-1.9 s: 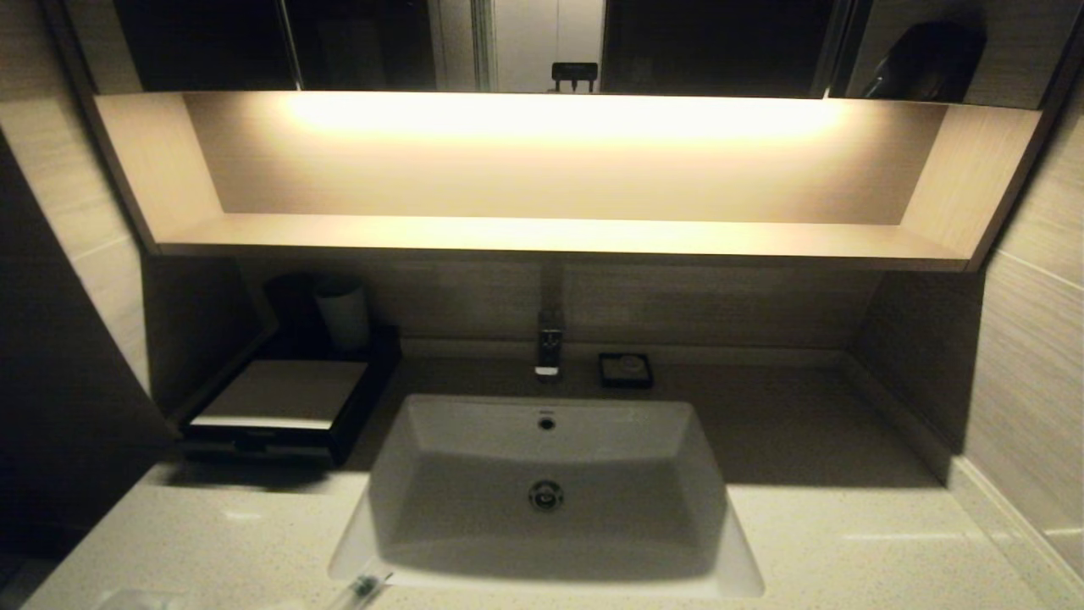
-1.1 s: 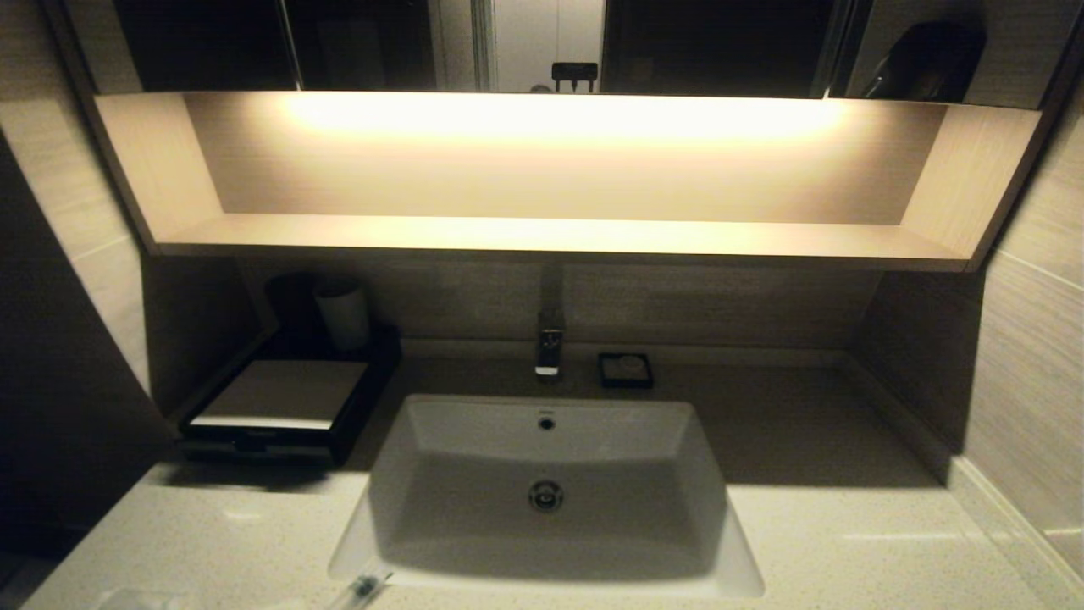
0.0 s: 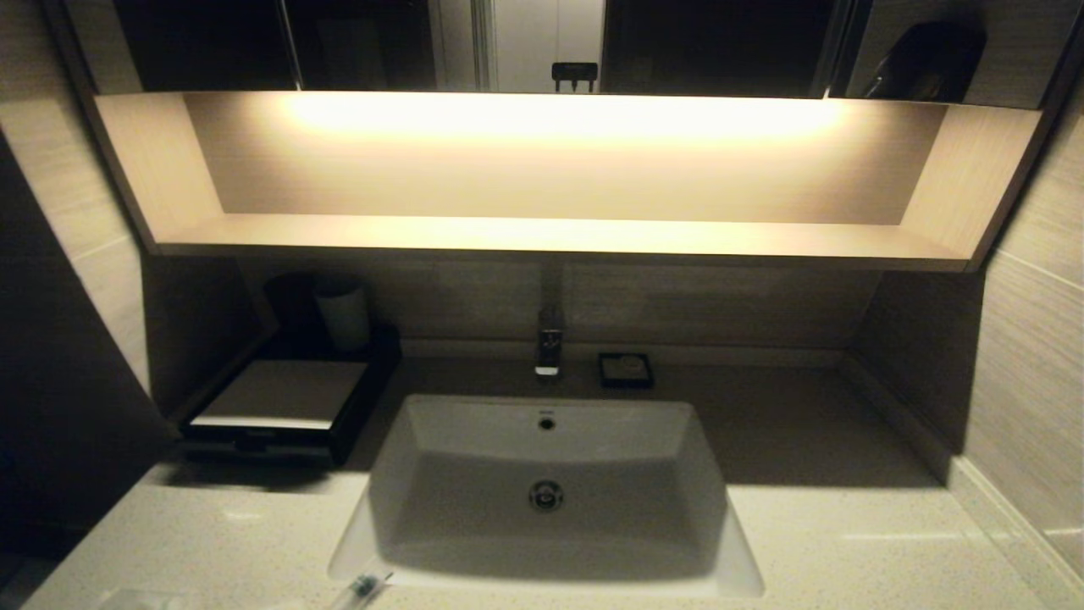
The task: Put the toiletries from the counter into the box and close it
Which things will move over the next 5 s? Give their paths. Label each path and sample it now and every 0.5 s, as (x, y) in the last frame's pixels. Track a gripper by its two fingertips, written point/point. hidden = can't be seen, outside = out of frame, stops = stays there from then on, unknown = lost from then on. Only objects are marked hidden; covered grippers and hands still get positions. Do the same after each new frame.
left gripper: outside outside outside outside outside (72, 508)/(139, 513) (142, 466)/(204, 471) (178, 443)/(234, 448) (188, 445)/(242, 450) (199, 444)/(254, 449) (210, 442)/(265, 448)

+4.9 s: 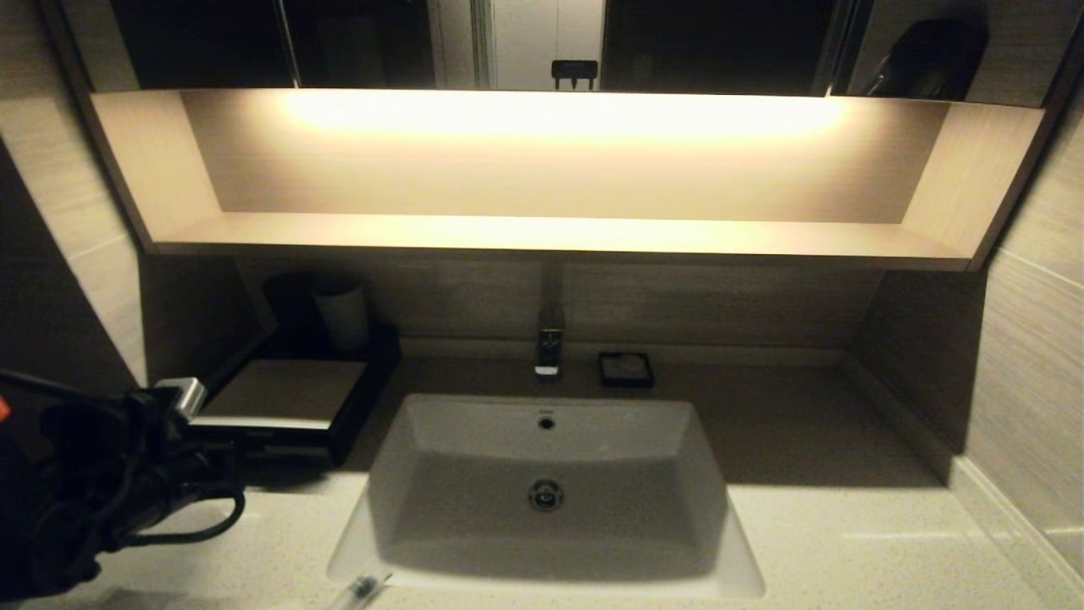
left gripper: (208, 442)/(264, 447) (219, 444)/(269, 449) (227, 444)/(271, 449) (234, 445)/(268, 448) (241, 445)/(265, 448) (246, 446)/(263, 447) (251, 446)/(261, 447) (252, 446)/(261, 447) (252, 446)/(261, 447) (251, 447)/(259, 449) (245, 455)/(254, 457)

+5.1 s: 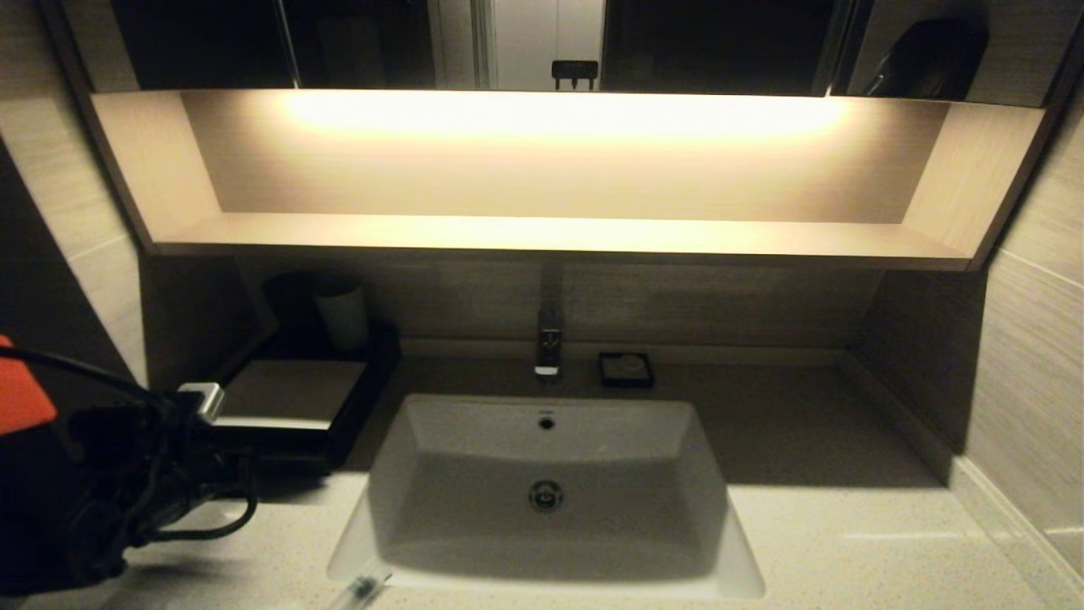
black box drawer: (266, 430) (261, 436) (257, 443) (252, 449) (251, 451) (251, 451) (251, 451) (251, 451) (250, 451) (248, 453) (244, 459)
left gripper: (244, 457)/(252, 459) (237, 466)/(246, 468) (230, 476)/(238, 477) (225, 485)/(233, 487) (221, 488)/(230, 490) (217, 489)/(227, 491) (223, 486)/(233, 488) (227, 483)/(237, 485) (228, 484)/(237, 485) (226, 488)/(234, 490) (221, 497)/(229, 499)

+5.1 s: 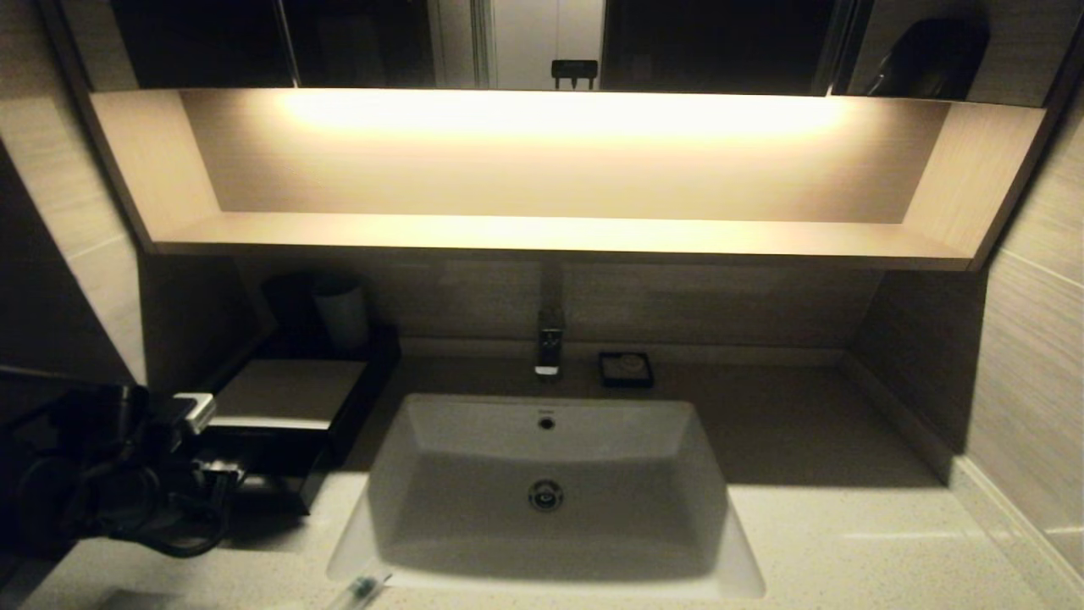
black box drawer: (244, 459) (239, 466) (234, 473) stops
left gripper: (220, 498)/(229, 500) (212, 507)/(221, 508) (203, 517)/(212, 518) (200, 520)/(209, 521) (198, 522)/(207, 523) (193, 527)/(202, 529) (187, 527)/(201, 528) (170, 524)/(196, 527) (150, 528)/(186, 533) (124, 544)/(175, 551) (122, 573)/(188, 581)

